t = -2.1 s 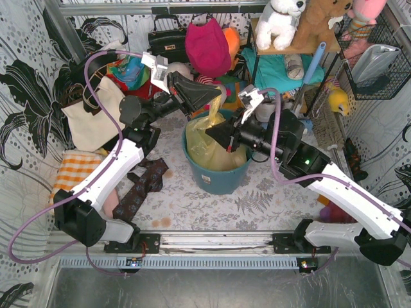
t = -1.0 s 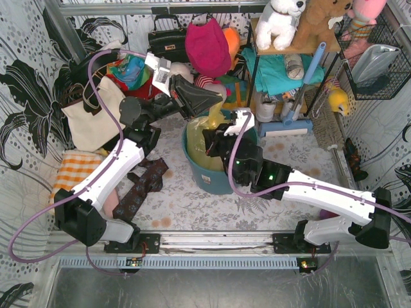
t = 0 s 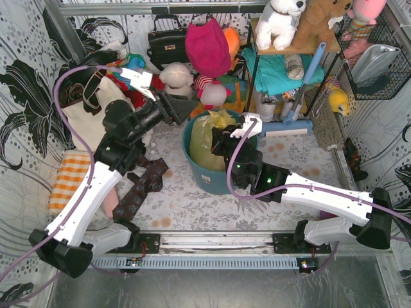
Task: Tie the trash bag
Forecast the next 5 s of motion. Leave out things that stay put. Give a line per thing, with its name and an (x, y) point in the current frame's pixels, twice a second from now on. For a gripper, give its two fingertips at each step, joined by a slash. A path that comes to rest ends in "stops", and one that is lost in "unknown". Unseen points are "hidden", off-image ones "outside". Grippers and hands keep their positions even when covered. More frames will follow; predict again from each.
left gripper: (199, 103)/(189, 98) (202, 115)/(196, 111) (205, 127)/(203, 125) (202, 132)/(201, 129) (200, 139)/(199, 136) (200, 139)/(199, 137) (201, 137)/(200, 135) (202, 142)/(201, 140) (203, 146)/(201, 144) stops
right gripper: (212, 130)/(214, 127) (211, 131)/(213, 129) (211, 133)/(213, 131) (211, 135)/(213, 133) (216, 129)/(218, 126) (218, 130)/(220, 128) (215, 137)/(217, 135) (213, 132)/(214, 130) (214, 133)/(215, 131) (208, 133)/(210, 132) (202, 133)/(204, 130)

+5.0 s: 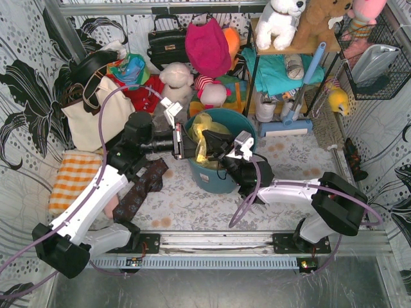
left gripper: (201, 147)/(200, 145) (194, 143)/(193, 141) (190, 138)/(188, 136) (190, 134)/(189, 132) (192, 132)/(191, 130) (191, 131)/(190, 129) (187, 129)/(185, 127) (182, 128)/(181, 126) (188, 125)/(186, 123) (194, 126)/(193, 124) (191, 126)/(189, 124)

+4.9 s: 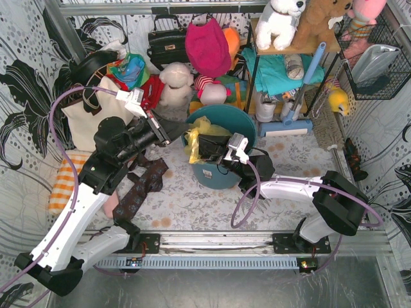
left gripper: (191, 126)/(189, 124) (189, 125)/(188, 123) (188, 127)/(187, 125) (187, 130)/(185, 128) (186, 135)/(185, 133) (190, 142)/(189, 139) (190, 145)/(189, 143) (177, 140)/(176, 138) (179, 131)/(178, 129) (186, 135)/(185, 133) (182, 138)/(172, 130)
right gripper: (198, 136)/(199, 134) (196, 142)/(198, 131) (198, 137)/(200, 132) (198, 133)/(199, 131) (195, 130)/(196, 128) (195, 128)/(196, 125) (193, 129)/(194, 126) stops

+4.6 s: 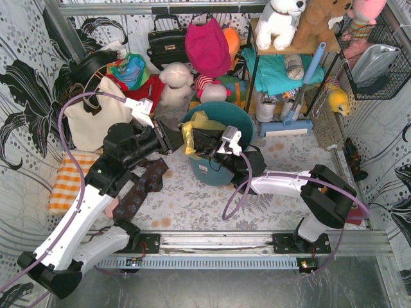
left gripper: (187, 137)/(186, 135) (180, 139)/(167, 128) (178, 135)/(164, 123) (180, 130)/(171, 122) (181, 131)/(176, 125) (182, 131)/(179, 127) (182, 130)/(181, 128) (180, 126)/(178, 123) (177, 121)/(176, 119) (179, 119)/(177, 117) (181, 119)/(179, 116)
right gripper: (191, 130)/(193, 128) (192, 130)/(194, 128) (193, 130)/(194, 128) (193, 130)/(194, 128) (193, 130)/(194, 128) (193, 130)/(194, 128) (193, 130)/(195, 128) (194, 134)/(198, 128) (196, 137)/(202, 127) (191, 139)/(195, 132) (187, 141)/(188, 138)

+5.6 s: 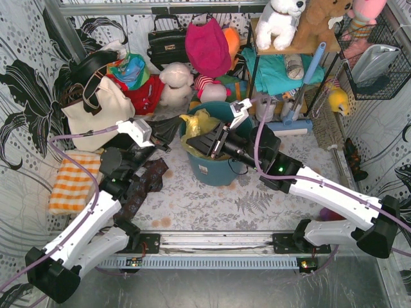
yellow trash bag: (206, 134) (209, 135) (212, 136) stops
left gripper: (182, 118)/(180, 116) (186, 110)/(184, 108) (191, 99)/(189, 97) (189, 95)/(185, 89) (182, 91)/(174, 89) (191, 95)/(182, 93) (204, 108)/(197, 104) (207, 115)/(203, 112) (208, 117)/(206, 115) (209, 119)/(208, 117) (211, 118)/(209, 117)
right gripper: (186, 142)/(187, 140) (199, 147)/(201, 144) (210, 160)/(211, 157) (216, 172)/(220, 168) (214, 168)/(225, 160) (220, 159)/(239, 144) (228, 154)/(250, 133) (210, 152)/(229, 137) (208, 157)/(215, 151) (207, 159)/(209, 157) (203, 152)/(206, 150)

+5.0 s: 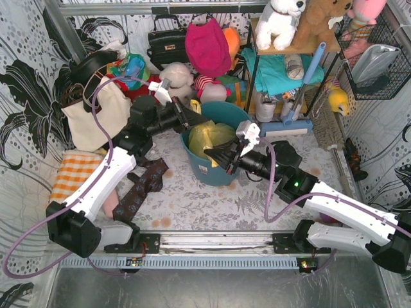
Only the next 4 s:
yellow trash bag: (213, 138) (214, 135) (216, 131) (217, 130) stops
left gripper: (211, 119)/(209, 118) (215, 108)/(213, 106) (216, 98)/(215, 96) (216, 94)/(214, 91) (217, 94)/(215, 92) (220, 79)/(218, 77) (223, 92)/(221, 90) (223, 94)/(221, 91) (221, 86)/(219, 84)
right gripper: (204, 152)/(205, 150) (200, 155)/(207, 151) (203, 163)/(207, 160) (201, 161)/(204, 158) (204, 171)/(207, 169) (209, 166)/(211, 163) (206, 158)/(211, 136) (205, 144)/(205, 127) (218, 119)/(216, 112)

